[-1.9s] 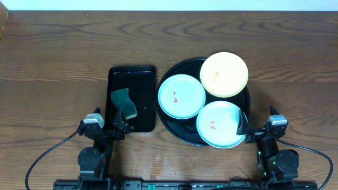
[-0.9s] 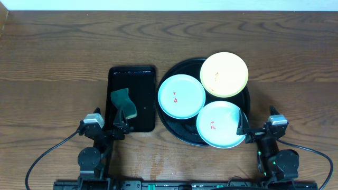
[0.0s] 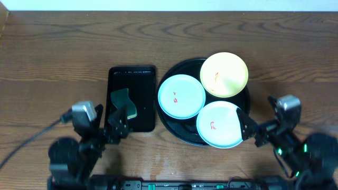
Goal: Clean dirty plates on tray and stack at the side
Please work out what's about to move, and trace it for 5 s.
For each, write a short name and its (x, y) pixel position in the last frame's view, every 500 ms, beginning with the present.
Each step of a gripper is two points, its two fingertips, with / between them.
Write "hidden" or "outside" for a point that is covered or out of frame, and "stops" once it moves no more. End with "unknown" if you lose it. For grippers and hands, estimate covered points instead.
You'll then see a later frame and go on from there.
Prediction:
green and yellow sponge: (124, 103) (124, 103) (125, 106) (127, 107) (127, 107) (127, 110) (128, 111) (127, 111) (127, 110) (127, 106) (127, 99)
robot's left gripper: (106, 99)/(129, 102) (117, 101)/(138, 97) (121, 101)/(131, 97) (132, 99)/(133, 99) (126, 96)/(137, 93) (131, 98)/(131, 98) (129, 96)/(130, 96) (124, 98)/(135, 96) (132, 103)/(133, 103) (129, 101)/(130, 101) (130, 94)/(131, 94)
robot's right gripper: (238, 109)/(267, 98) (218, 95)/(240, 90) (218, 98)/(234, 95) (218, 99)/(234, 97) (218, 99)/(235, 97) (211, 103)/(228, 98) (208, 92)/(216, 91) (204, 96)/(217, 95) (202, 98)/(214, 96) (202, 97)/(215, 95) (201, 99)/(209, 98)

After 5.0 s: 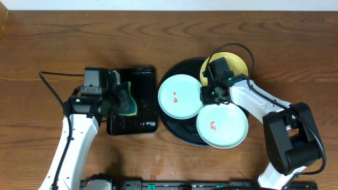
green and yellow sponge: (127, 99) (165, 92) (180, 96) (172, 99) (175, 99) (179, 100) (167, 100) (151, 100) (130, 112) stops
light blue plate: (182, 97) (182, 97) (182, 97) (182, 98) (182, 98) (182, 98) (181, 98) (181, 99) (181, 99) (181, 95) (174, 79)
robot's left gripper: (130, 94)/(131, 94) (172, 87)/(173, 87) (191, 92)/(192, 92) (172, 95)/(173, 95) (190, 90)/(191, 90) (190, 95)/(191, 95) (169, 97)/(170, 97) (157, 91)/(159, 91) (127, 104)/(139, 101) (116, 101)/(137, 96) (110, 103)/(133, 98)
robot's right gripper: (201, 99)/(209, 98) (203, 95)/(203, 95) (204, 96)/(204, 96) (204, 97)/(204, 97) (205, 97)/(205, 97) (205, 97)/(205, 97) (204, 98)/(204, 98) (203, 97)/(203, 97) (204, 97)/(204, 97) (204, 97)/(204, 97) (202, 68)/(202, 68)

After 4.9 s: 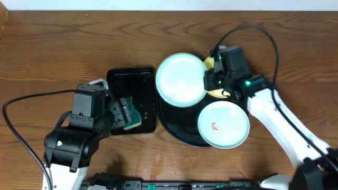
light blue plate: (182, 80) (143, 77) (130, 82) (128, 74) (127, 74) (129, 75) (132, 74) (139, 73) (159, 79) (230, 74) (265, 81)
robot's right gripper: (206, 74)/(206, 74) (164, 68)/(164, 68) (149, 69)/(149, 69) (152, 60)/(152, 60) (149, 61)/(149, 61) (149, 61)/(149, 61) (153, 59)/(153, 59) (154, 61)/(154, 61) (174, 75)/(174, 75) (260, 74)/(260, 74) (313, 111)/(313, 111)

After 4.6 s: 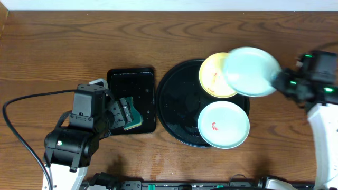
light blue plate: (251, 72) (269, 84) (286, 95) (290, 98) stops
light blue plate: (223, 125) (223, 125) (223, 125) (221, 123) (219, 120) (202, 117) (193, 116) stops
robot's left gripper: (110, 103)/(134, 98) (110, 103)/(134, 98) (110, 103)/(134, 98) (110, 103)/(134, 98) (110, 103)/(134, 98) (110, 103)/(134, 98) (110, 103)/(134, 98) (110, 103)/(134, 98) (117, 109)/(138, 103) (130, 108)/(141, 104) (134, 107)/(136, 107)
robot's right gripper: (277, 81)/(277, 81) (311, 117)/(311, 117) (308, 99)/(315, 111) (248, 123)/(260, 128) (247, 127)/(247, 127) (224, 112)/(224, 112) (215, 112)/(222, 112) (214, 110)/(216, 110) stops

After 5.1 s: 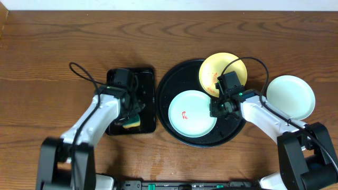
green and yellow sponge: (130, 115) (149, 101) (174, 107) (191, 115) (177, 112) (189, 112) (190, 112) (176, 110) (156, 109) (133, 111) (130, 112)
light blue plate: (192, 114) (192, 114) (192, 114) (192, 113) (191, 112) (192, 112) (192, 112) (191, 111) (191, 111) (191, 111) (180, 99)
robot's left gripper: (134, 106)/(135, 106) (146, 97)/(147, 97) (196, 105)/(197, 105) (200, 112)/(201, 111) (178, 107)/(180, 106) (202, 107)/(204, 106) (196, 110)/(198, 110) (179, 105)/(180, 105) (160, 100)/(162, 100) (132, 99)/(133, 99) (126, 102)/(143, 96)

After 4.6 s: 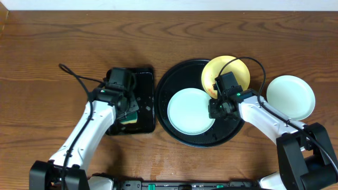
light blue plate: (191, 111) (178, 96) (164, 81) (136, 83) (131, 83) (130, 79) (131, 78) (132, 77) (133, 77) (135, 72) (136, 78)
robot's left gripper: (130, 102)/(134, 100) (123, 101)/(141, 95) (114, 111)/(135, 105) stops
robot's right gripper: (215, 113)/(215, 113) (215, 112)/(215, 112) (205, 73)/(205, 73) (159, 72)/(159, 72) (151, 68)/(151, 68) (151, 64)/(151, 64) (151, 63)/(151, 63) (151, 63)/(151, 63) (152, 62)/(152, 62) (155, 59)/(155, 59) (154, 65)/(154, 65)

